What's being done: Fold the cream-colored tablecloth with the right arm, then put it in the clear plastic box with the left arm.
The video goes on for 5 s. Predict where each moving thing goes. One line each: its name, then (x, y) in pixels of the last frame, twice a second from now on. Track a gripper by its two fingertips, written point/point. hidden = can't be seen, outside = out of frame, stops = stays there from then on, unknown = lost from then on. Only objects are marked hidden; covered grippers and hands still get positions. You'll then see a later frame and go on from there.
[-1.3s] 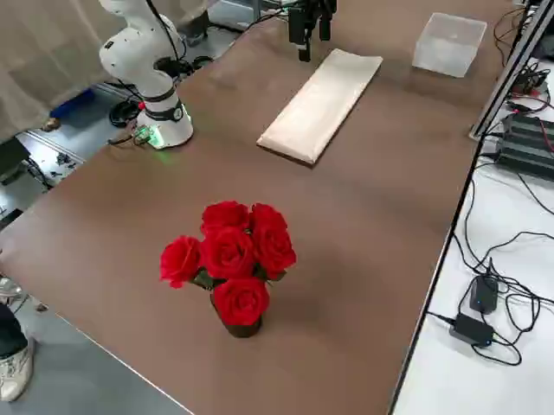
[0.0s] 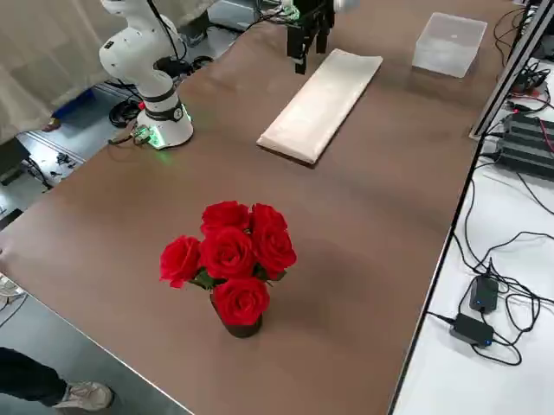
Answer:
robot's right gripper: (301, 73)/(320, 54) (301, 105)/(319, 86) (301, 128)/(319, 107) (298, 148)/(315, 128) (295, 162)/(313, 143) (292, 165)/(308, 147) (292, 163)/(308, 145) (284, 162)/(299, 145) (279, 159)/(294, 143) stops

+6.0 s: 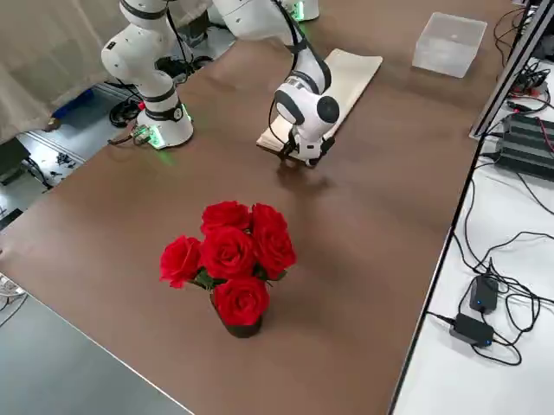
cream-colored tablecloth: (321, 105) (321, 105) (321, 105) (321, 105) (323, 102) (324, 100) (325, 99) (325, 97) (326, 92) (327, 87) (327, 83)
robot's right gripper: (283, 154)/(293, 143) (284, 152)/(291, 145) (288, 147)/(289, 146) (289, 147)/(289, 146) (292, 143)/(293, 142) (296, 132)/(297, 131) (299, 122)/(300, 122) (302, 110)/(303, 109) (305, 92)/(306, 91) (311, 72)/(312, 72) (314, 58)/(315, 58)

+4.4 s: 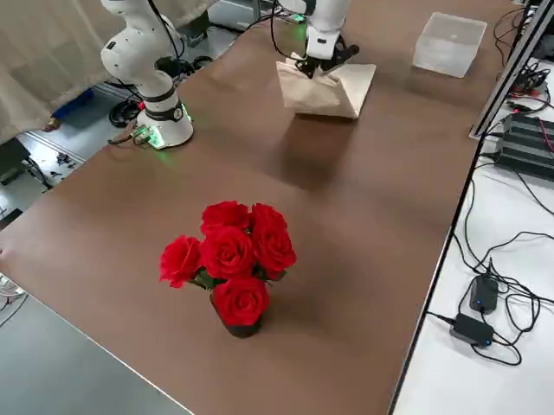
cream-colored tablecloth: (327, 87) (327, 84) (327, 81) (328, 78) (332, 77) (333, 76) (334, 77) (336, 79) stops
robot's right gripper: (310, 76)/(311, 76) (314, 60)/(314, 60) (314, 50)/(315, 49) (318, 40)/(319, 39) (324, 40)/(325, 39) (324, 39)/(325, 38) (326, 44)/(327, 43) (331, 49)/(332, 48) (332, 50)/(332, 50) (334, 53)/(335, 53) (334, 54)/(335, 54)

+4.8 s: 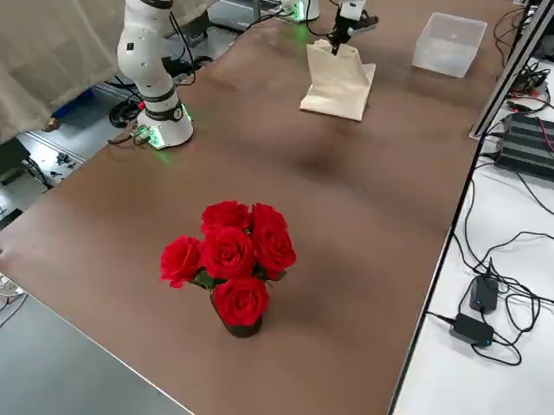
robot's right gripper: (334, 54)/(335, 54) (332, 55)/(333, 54) (331, 56)/(332, 56) (333, 56)/(335, 55) (335, 54)/(339, 52) (336, 53)/(342, 50) (338, 50)/(346, 47) (345, 44)/(353, 41) (353, 44)/(362, 40) (363, 43)/(372, 39) (367, 48)/(377, 44)

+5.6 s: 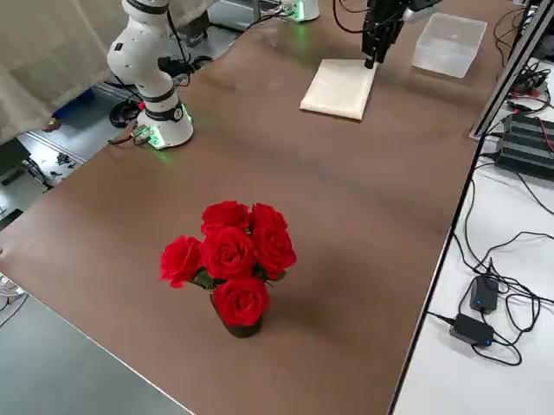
cream-colored tablecloth: (340, 88) (340, 88) (340, 88) (340, 89) (339, 89) (339, 90) (341, 85) (350, 68) (358, 51) (362, 54) (365, 56)
robot's left gripper: (365, 38)/(370, 35) (365, 53)/(368, 51) (358, 62)/(361, 60) (357, 66)/(360, 64) (360, 71)/(362, 69) (362, 72)/(362, 72) (363, 66)/(363, 66) (373, 38)/(373, 38) (380, 23)/(381, 23) (384, 26)/(384, 25) (389, 32)/(390, 31)
robot's right gripper: (368, 67)/(378, 61) (361, 84)/(371, 77) (349, 104)/(359, 95) (339, 112)/(349, 102) (333, 114)/(344, 101) (319, 95)/(339, 75) (309, 72)/(330, 53) (307, 70)/(328, 51) (298, 59)/(320, 40) (290, 56)/(311, 38) (279, 52)/(301, 33)

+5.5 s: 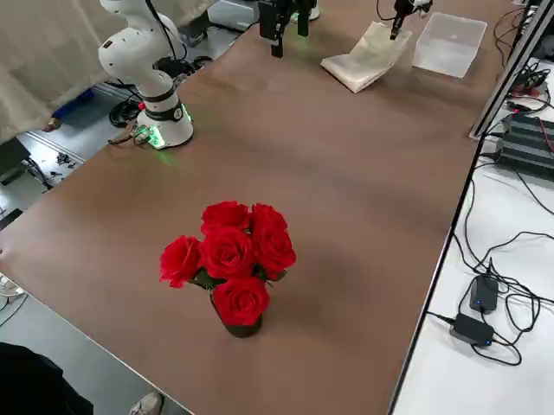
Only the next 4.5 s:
cream-colored tablecloth: (368, 59) (363, 61) (357, 63) (353, 65) (351, 69) stops
robot's left gripper: (392, 38)/(393, 37) (378, 43)/(379, 42) (371, 47)/(372, 46) (358, 59)/(359, 58) (353, 66)/(354, 64) (350, 71)/(355, 62) (360, 65)/(366, 54) (364, 52)/(371, 42) (364, 37)/(375, 30) (367, 37)/(380, 34)

